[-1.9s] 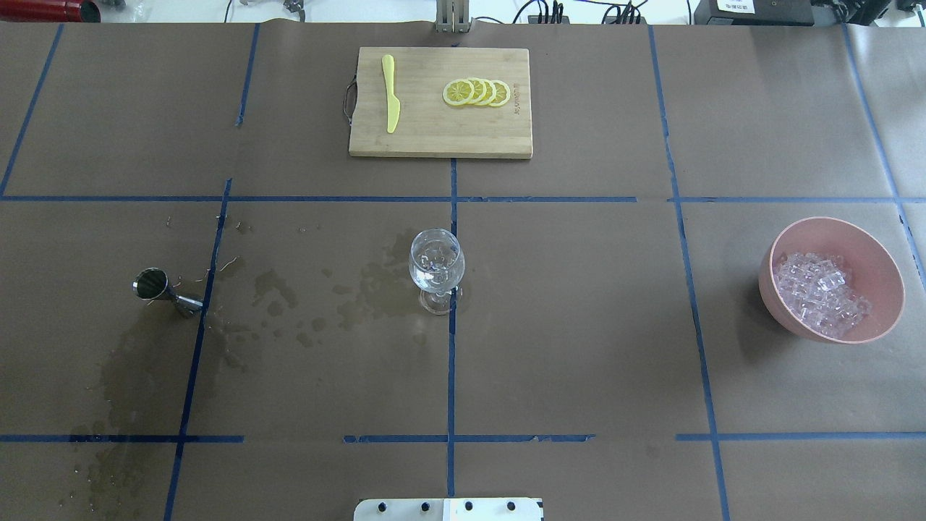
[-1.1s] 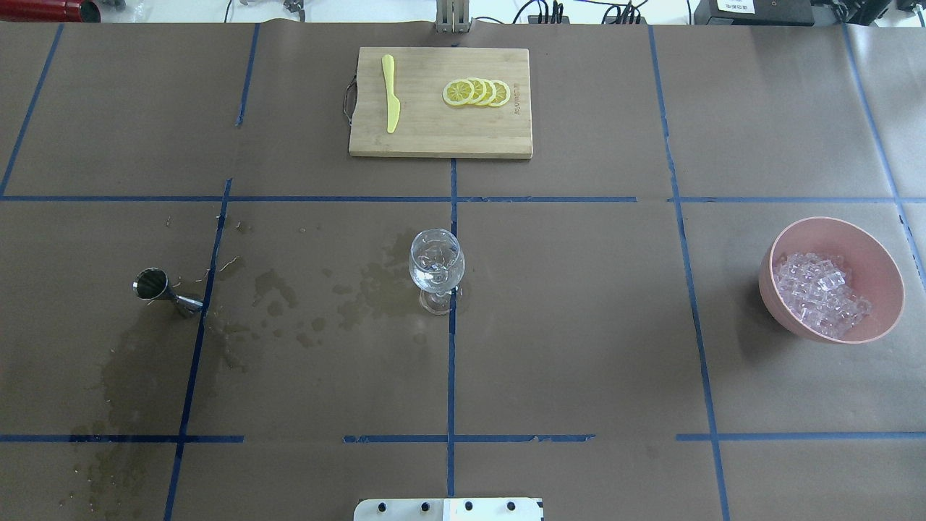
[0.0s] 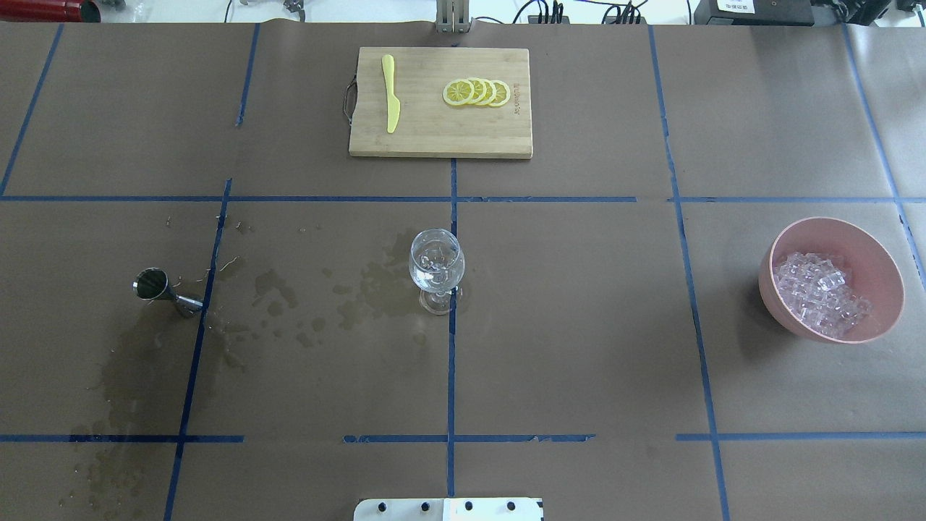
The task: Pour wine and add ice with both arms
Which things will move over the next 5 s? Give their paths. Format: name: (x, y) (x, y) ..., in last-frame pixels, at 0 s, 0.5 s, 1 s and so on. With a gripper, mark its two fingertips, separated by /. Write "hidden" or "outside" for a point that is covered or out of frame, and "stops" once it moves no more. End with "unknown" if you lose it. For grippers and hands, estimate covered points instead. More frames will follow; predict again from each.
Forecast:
robot's left gripper: outside outside outside/(25, 123) (51, 160)/(104, 169) (107, 228)/(162, 237) (119, 265)/(175, 275) (139, 278)/(194, 289) (157, 281)/(197, 289) (166, 288)/(198, 294) stops

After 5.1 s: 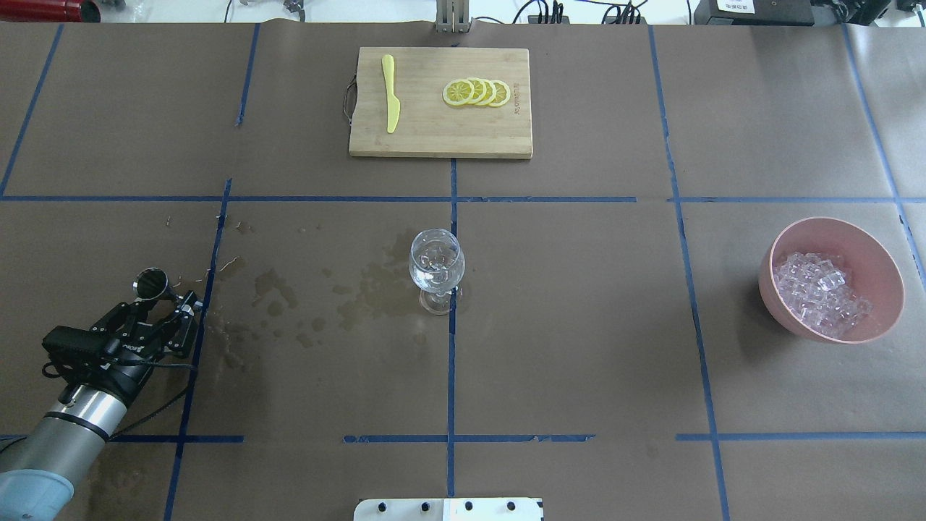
steel jigger: (165, 291) (164, 289) (163, 288) (159, 283) (168, 278) (209, 281) (270, 289) (322, 264) (356, 233) (393, 217) (394, 226)
robot's left gripper: (163, 288)/(194, 294) (165, 287)/(192, 293) (172, 287)/(184, 289) (168, 284)/(179, 287) (176, 271)/(188, 277) (223, 279)/(234, 287) (283, 291)/(292, 302) (329, 265)/(337, 277) (357, 239)/(364, 251) (388, 226)/(395, 239) (380, 234)/(386, 248)

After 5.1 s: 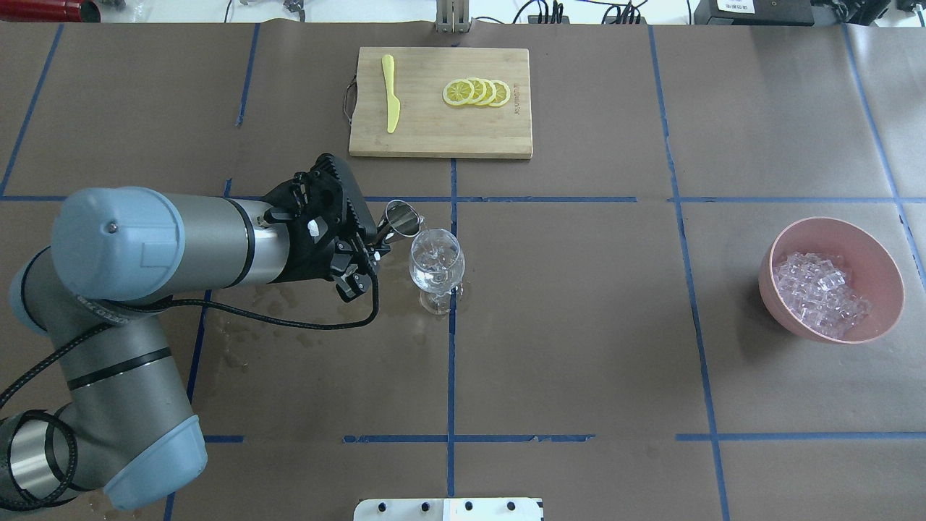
steel jigger: (394, 229) (404, 239) (396, 243) (396, 246) (396, 248) (402, 249) (406, 251) (411, 253) hidden hidden hidden
robot's left gripper: (380, 237)/(386, 250) (391, 247)/(397, 261) (381, 251)/(386, 265) (367, 251)/(372, 265) (371, 254)/(376, 269) (370, 258)/(375, 273) (367, 263)/(371, 278) (377, 260)/(382, 275) (379, 258)/(383, 273) (382, 257)/(387, 272) (374, 247)/(378, 262)

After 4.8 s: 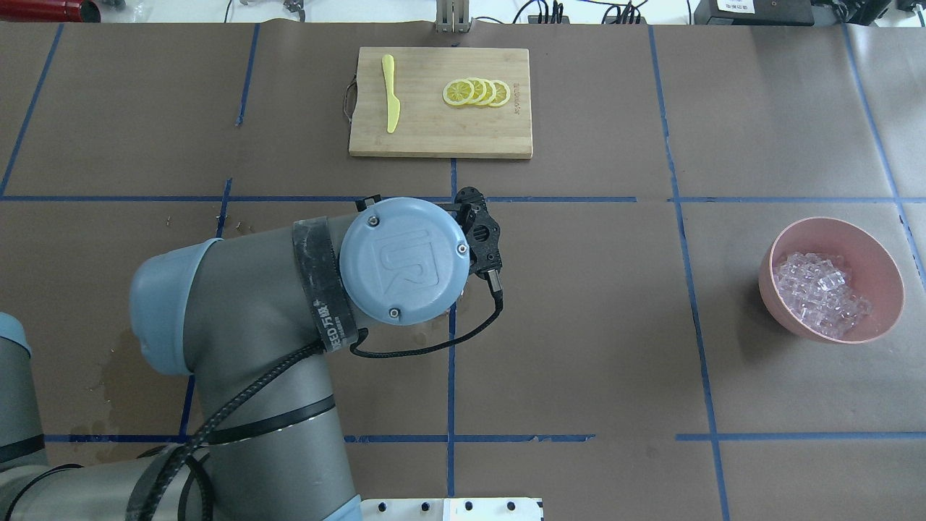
steel jigger: hidden (395, 229) (353, 191) (290, 169) (213, 167) (174, 197) (151, 225) (146, 249) (150, 269) (157, 280) (162, 285)
robot's left gripper: (379, 252)/(384, 267) (363, 234)/(370, 250) (336, 200)/(349, 211) (284, 179)/(301, 185) (216, 176)/(233, 178) (178, 205)/(193, 204) (155, 234)/(168, 233) (153, 261)/(166, 261) (159, 274)/(172, 275) (166, 282)/(179, 282) (169, 286)/(182, 287)

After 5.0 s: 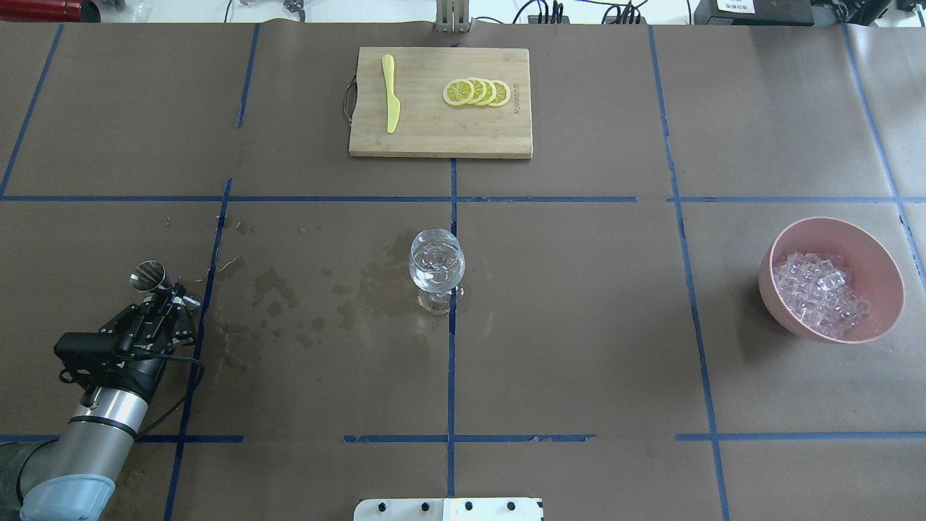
robot's left gripper: (169, 286)/(182, 286) (170, 287)/(182, 288) (155, 290)/(192, 292) (141, 287)/(197, 288) (114, 275)/(169, 276) (88, 257)/(143, 264) (82, 221)/(138, 236) (45, 141)/(108, 167) outside outside outside

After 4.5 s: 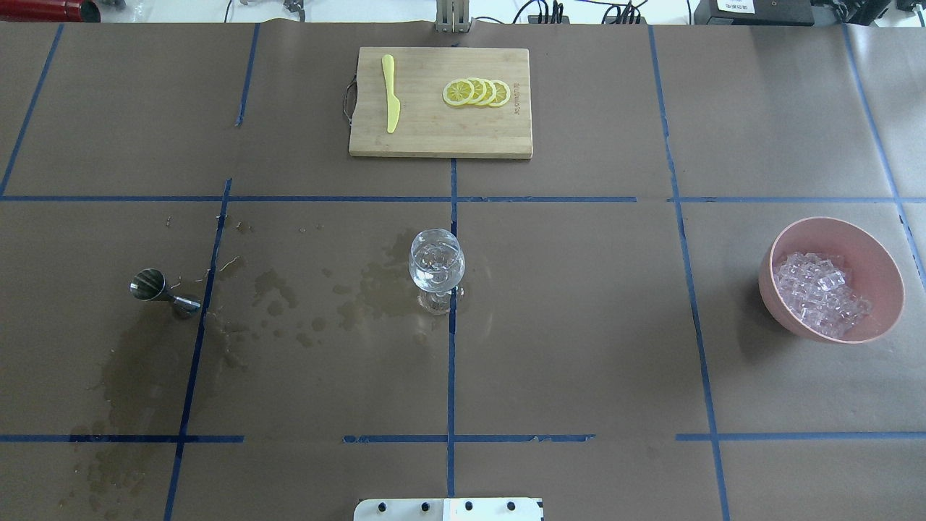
robot's right gripper: outside outside (855, 199)/(909, 189) (794, 221)/(845, 214) (814, 256)/(861, 242) (804, 279)/(844, 264) (799, 288)/(836, 274) (803, 291)/(839, 278) (807, 292)/(837, 280) (812, 288)/(824, 283) (807, 284)/(819, 279)

